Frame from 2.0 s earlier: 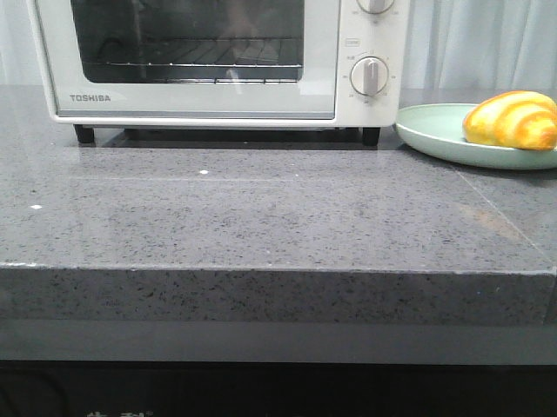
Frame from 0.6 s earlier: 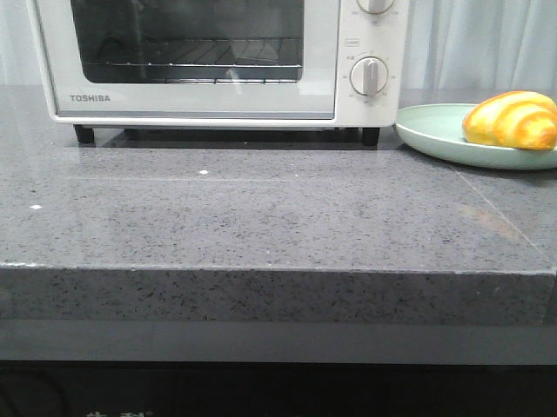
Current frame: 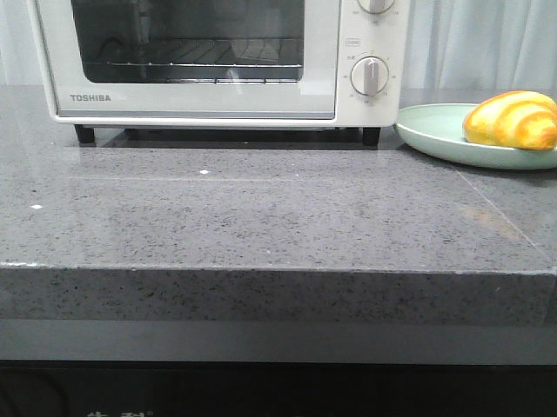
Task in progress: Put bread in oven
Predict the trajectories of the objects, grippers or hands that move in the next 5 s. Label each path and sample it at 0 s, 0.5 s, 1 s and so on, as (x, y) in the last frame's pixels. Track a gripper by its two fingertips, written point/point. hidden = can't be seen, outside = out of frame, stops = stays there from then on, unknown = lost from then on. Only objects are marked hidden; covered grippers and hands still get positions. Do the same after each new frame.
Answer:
toaster oven door with glass window: (190, 57) (190, 57) (190, 57) (190, 57) (187, 57) (182, 96) (176, 135) (174, 151) stops
robot's left gripper: outside outside outside outside outside (128, 121)/(128, 121) (104, 68)/(104, 68) outside stops
robot's right gripper: outside outside outside outside outside outside outside outside outside outside (517, 77)/outside

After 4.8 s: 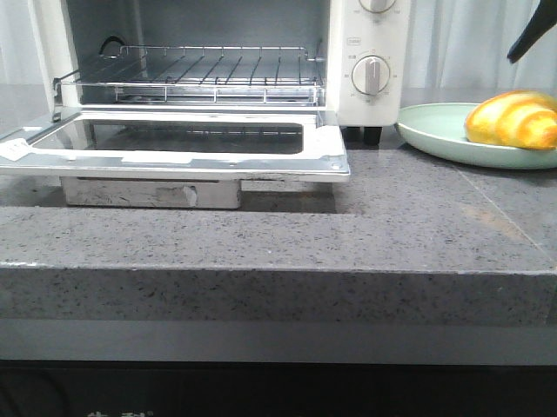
golden croissant: (515, 121) (515, 122) (515, 123) (524, 63) (396, 30) (276, 28) (213, 33) (216, 38) (208, 53) stops
robot's right gripper: (525, 56)/outside (511, 96)/outside (517, 102)/(553, 123) (552, 30)/outside outside/(441, 20) outside/(234, 10) (222, 4)/(253, 31) (220, 8)/(250, 35) (212, 1)/(257, 40) outside outside

